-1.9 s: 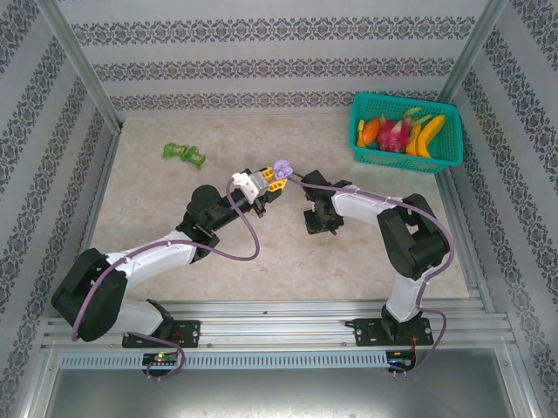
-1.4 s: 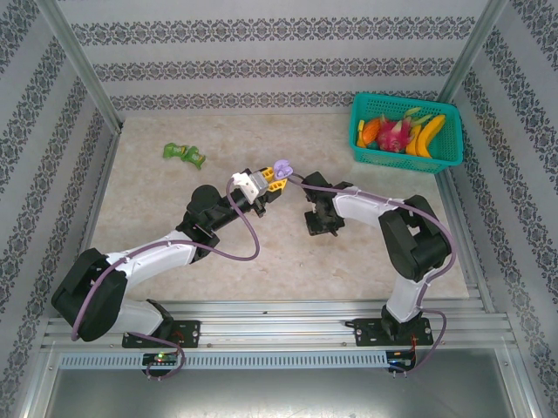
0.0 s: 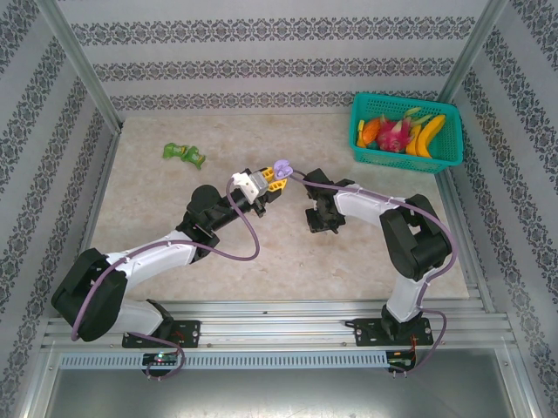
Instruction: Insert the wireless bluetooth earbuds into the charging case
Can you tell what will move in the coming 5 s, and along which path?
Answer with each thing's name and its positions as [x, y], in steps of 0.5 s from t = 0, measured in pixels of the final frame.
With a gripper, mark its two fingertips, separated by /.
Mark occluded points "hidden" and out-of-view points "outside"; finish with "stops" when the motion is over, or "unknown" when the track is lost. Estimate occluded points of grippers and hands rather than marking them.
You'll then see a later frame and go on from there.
purple charging case: [282, 169] [282, 169] [282, 169] [282, 169] [282, 169] [288, 168] [296, 168] [303, 164] stops
robot's left gripper: [282, 173]/[285, 178] [282, 173]/[285, 178] [282, 173]/[285, 178] [282, 173]/[285, 178] [281, 173]/[285, 178] [285, 180]/[289, 185] [294, 179]/[297, 184] [302, 166]/[305, 171] stops
robot's right gripper: [317, 228]/[325, 226] [318, 230]/[325, 228] [319, 230]/[324, 229] [321, 221]/[325, 221] [328, 205]/[332, 205] [325, 177]/[329, 177] [325, 153]/[328, 154] [323, 150]/[327, 151] [318, 154]/[321, 154] [313, 157]/[316, 158] [309, 160]/[311, 160]

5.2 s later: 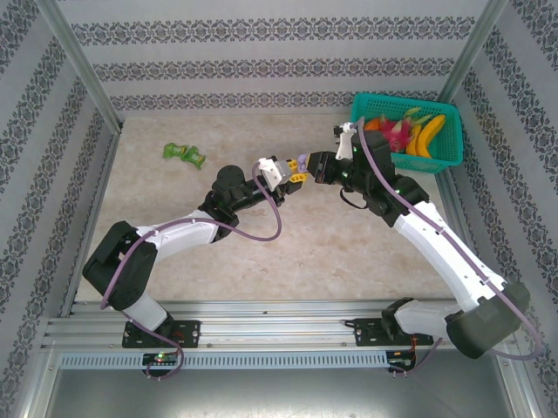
purple charging case: [304, 163] [304, 163] [305, 164] [305, 171] [304, 179] hidden hidden hidden [293, 194] stops
robot's left gripper: [305, 168]/[307, 173] [305, 168]/[307, 173] [305, 168]/[307, 173] [304, 175]/[306, 180] [303, 178]/[306, 184] [304, 177]/[307, 181] [304, 193]/[308, 194] [293, 194]/[297, 193] [286, 198]/[300, 194] [264, 180]/[292, 176] [209, 159]/[243, 166]
robot's right gripper: [308, 161]/[310, 161] [306, 160]/[313, 161] [311, 155]/[325, 158] [303, 147]/[319, 150] [309, 166]/[323, 168] [328, 185]/[343, 189] [331, 198]/[346, 203] [332, 201]/[347, 206] [332, 200]/[347, 206] [329, 194]/[357, 204] [370, 186]/[402, 196]

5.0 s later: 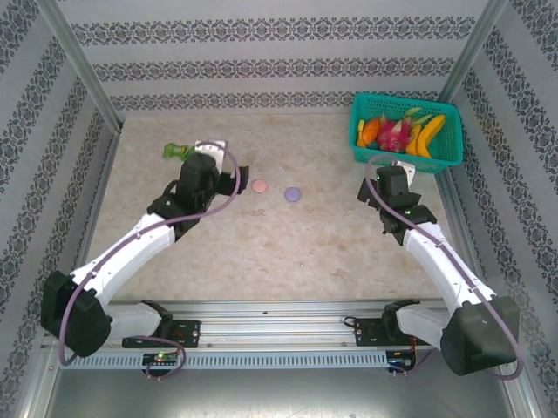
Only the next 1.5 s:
robot's left gripper: [208, 160]/[242, 166] [163, 190]/[196, 193] [167, 197]/[197, 199] [169, 194]/[198, 197]

